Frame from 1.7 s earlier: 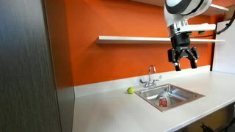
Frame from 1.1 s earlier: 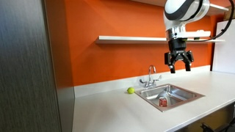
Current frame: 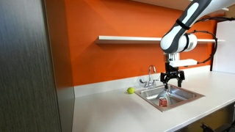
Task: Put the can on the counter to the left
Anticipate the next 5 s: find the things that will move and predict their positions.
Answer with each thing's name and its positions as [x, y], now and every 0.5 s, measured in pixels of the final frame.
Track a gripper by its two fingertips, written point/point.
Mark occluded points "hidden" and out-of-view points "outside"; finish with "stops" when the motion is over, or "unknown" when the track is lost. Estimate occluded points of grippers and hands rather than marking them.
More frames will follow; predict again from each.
gripper: [179, 87]/[167, 89] [175, 92]/[164, 94] [173, 95]/[163, 97] [172, 97]/[162, 99] [171, 99]/[161, 102] [170, 100]/[160, 102] [170, 101]/[160, 103] stops

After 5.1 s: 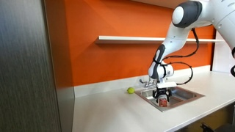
red soda can: [163, 104] [163, 104] [163, 104] [162, 102] [161, 96] [160, 92] [155, 95] [149, 98] [146, 101] [144, 102] [143, 104]
gripper: [168, 101]/[158, 103] [166, 103]/[159, 104] [166, 103]/[159, 104] [165, 100]/[159, 101] [164, 93]/[157, 94] [164, 88]/[157, 89] [160, 87]/[153, 89] [152, 93]/[145, 95] [147, 98]/[140, 101] [145, 100]/[139, 102] [147, 98]/[137, 102]

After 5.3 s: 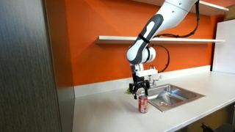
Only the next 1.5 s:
gripper: [146, 95]/[136, 99] [146, 87]/[136, 90] [152, 78]/[141, 80] [163, 72]/[152, 74]

